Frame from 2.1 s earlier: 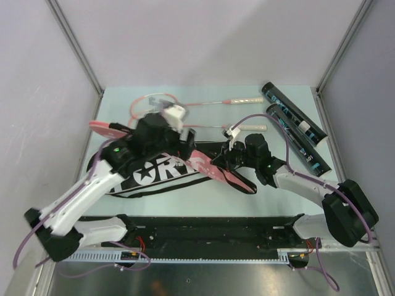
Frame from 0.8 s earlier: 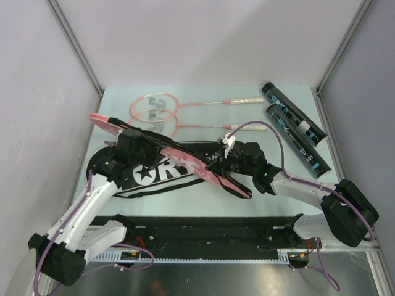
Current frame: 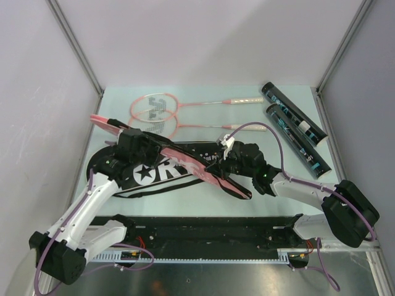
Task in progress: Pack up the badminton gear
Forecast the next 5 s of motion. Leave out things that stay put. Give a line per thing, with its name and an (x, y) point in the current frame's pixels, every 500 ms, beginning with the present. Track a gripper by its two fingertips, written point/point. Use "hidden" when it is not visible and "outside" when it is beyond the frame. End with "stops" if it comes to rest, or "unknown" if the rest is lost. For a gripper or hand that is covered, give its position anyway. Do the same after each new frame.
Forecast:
pink racket bag: (168, 155) (168, 156) (160, 157) (155, 157) (154, 157) (153, 157) (153, 157) stops
robot's left gripper: (163, 155)/(167, 145) (164, 150)/(164, 150) (156, 154)/(156, 154) (149, 158)/(149, 158) (143, 159)/(143, 159) (142, 157)/(142, 157) (142, 158)/(142, 158) (142, 158)/(142, 158) (139, 159)/(139, 159) (137, 159)/(137, 159) (136, 160)/(136, 160)
robot's right gripper: (205, 168)/(205, 168) (201, 177)/(205, 170) (173, 161)/(181, 152) (189, 161)/(196, 155) (200, 166)/(206, 159) (196, 165)/(207, 154) (197, 177)/(206, 169) (208, 185)/(210, 184) (222, 166)/(222, 166) (217, 163)/(229, 160) (211, 129)/(222, 121)

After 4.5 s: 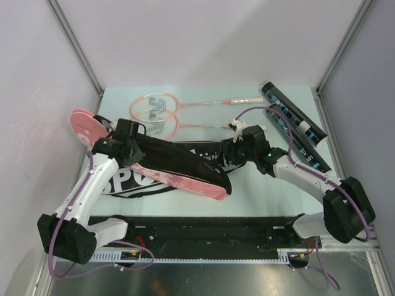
pink badminton racket: (196, 126) (196, 126) (196, 125) (197, 122) (205, 118) (208, 144) (206, 149) (230, 144) (219, 139) (215, 153) (213, 164)
pink badminton racket: (196, 105) (196, 105) (196, 104) (198, 101) (200, 99) (200, 91) (200, 98) stops
robot's right gripper: (216, 160)/(228, 156) (212, 130)/(223, 121) (212, 127)/(220, 118) (211, 128)/(211, 128) (219, 122)/(219, 122) (224, 157)/(224, 157) (215, 154)/(215, 154) (236, 144)/(236, 144) (235, 148)/(235, 148) (224, 159)/(224, 159) (227, 169)/(227, 169)

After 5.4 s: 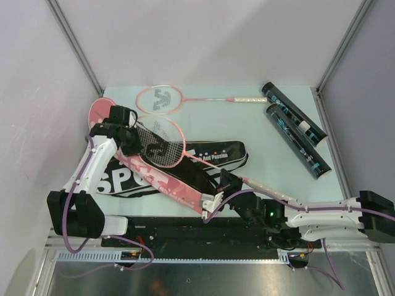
pink racket bag: (152, 158) (158, 161) (163, 163) (163, 164) (162, 165) (163, 165) (163, 165) (163, 165) (163, 165) (163, 164) (162, 161)
pink badminton racket: (213, 164) (190, 166) (176, 167) (176, 167) (174, 167) (173, 168) (173, 168) (173, 168) (173, 168) (173, 166) (172, 161)
pink badminton racket: (201, 100) (201, 100) (201, 100) (201, 100) (201, 100) (200, 100) (200, 100) (197, 103) (192, 111) (197, 116) (219, 115)
robot's left gripper: (143, 154)/(143, 154) (149, 156)/(149, 156) (154, 155)/(154, 155) (156, 159)/(156, 159) (154, 158)/(154, 158) (154, 158)/(154, 158) (155, 158)/(155, 158) (155, 158)/(155, 158) (155, 158)/(155, 158) (155, 158)/(155, 158) (154, 153)/(154, 153)
robot's right gripper: (221, 170)/(221, 170) (184, 168)/(184, 168) (164, 161)/(164, 161) (159, 166)/(163, 162) (192, 157)/(202, 146) (223, 110)/(237, 105) (230, 94)/(243, 91) (231, 103)/(241, 102) (222, 121)/(232, 119) (218, 126)/(221, 121) (232, 123)/(233, 122)

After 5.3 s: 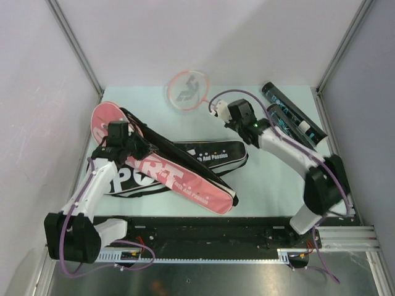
pink racket bag: (162, 159) (158, 156) (161, 156) (166, 158) (168, 160) (165, 159) (165, 154) (170, 158) (183, 160) (181, 161) (185, 163)
pink badminton racket: (171, 158) (169, 155) (171, 156) (175, 160) (176, 161) (174, 159) (175, 155) (178, 160) (192, 164) (188, 164) (193, 166)
pink badminton racket: (230, 115) (242, 128) (243, 142) (244, 145) (247, 143) (235, 131) (231, 162) (213, 173) (201, 162) (190, 164) (195, 166)
robot's left gripper: (156, 148)/(156, 148) (154, 144)/(154, 144) (156, 145)/(156, 145) (164, 148)/(164, 148) (164, 149)/(164, 149) (164, 145)/(164, 145) (160, 142)/(160, 142) (167, 147)/(167, 147) (176, 151)/(176, 151) (169, 154)/(169, 154) (175, 160)/(175, 160)
robot's right gripper: (244, 123)/(245, 122) (247, 140)/(247, 140) (241, 152)/(258, 150) (234, 132)/(244, 131) (242, 129)/(242, 129) (234, 125)/(234, 125) (225, 158)/(225, 158) (202, 164)/(202, 164) (173, 145)/(173, 145) (168, 141)/(168, 141) (175, 157)/(189, 144)

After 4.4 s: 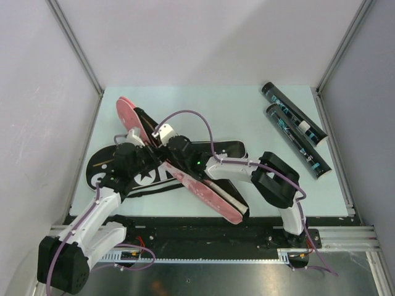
pink racket bag: (181, 160) (185, 163) (185, 163) (184, 163) (183, 161) (182, 162) (183, 161) (185, 160) (189, 155) (176, 165) (175, 165)
pink badminton racket: (188, 164) (193, 166) (194, 166) (194, 166) (192, 163) (191, 165) (192, 164) (196, 164) (218, 166) (190, 167) (186, 166)
pink badminton racket: (189, 163) (195, 166) (196, 166) (196, 166) (194, 163) (193, 165) (194, 164) (199, 163) (222, 158) (193, 164) (189, 164)
robot's right gripper: (169, 141)/(169, 141) (172, 156)/(185, 143) (208, 171)/(221, 161) (216, 174)/(216, 174) (205, 172)/(219, 162) (184, 154)/(188, 150) (181, 161)/(189, 153) (184, 159)/(184, 159) (203, 159)/(203, 159) (177, 164)/(177, 164) (169, 161)/(176, 153)

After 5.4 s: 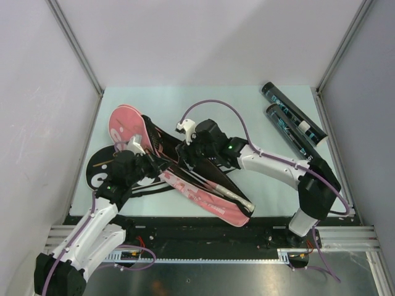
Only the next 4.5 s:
pink racket bag: (177, 166) (177, 166) (177, 165) (179, 165) (179, 165) (179, 165) (179, 165) (179, 165) (181, 165) (189, 161)
pink badminton racket: (188, 166) (188, 166) (189, 166) (189, 166) (189, 166) (189, 166) (189, 166) (189, 166) (191, 166) (197, 164)
robot's left gripper: (172, 162)/(172, 162) (172, 163)/(172, 163) (172, 163)/(172, 163) (172, 164)/(172, 164) (172, 164)/(172, 164) (173, 164)/(173, 164) (173, 164)/(173, 164) (173, 164)/(173, 164) (173, 164)/(173, 164) (176, 158)/(179, 157)
robot's right gripper: (178, 165)/(187, 155) (172, 159)/(179, 152) (164, 155)/(167, 151) (168, 146)/(171, 144) (161, 143)/(164, 140) (162, 144)/(168, 138) (165, 142)/(165, 142) (166, 148)/(167, 146) (171, 141)/(171, 141) (180, 131)/(180, 131)

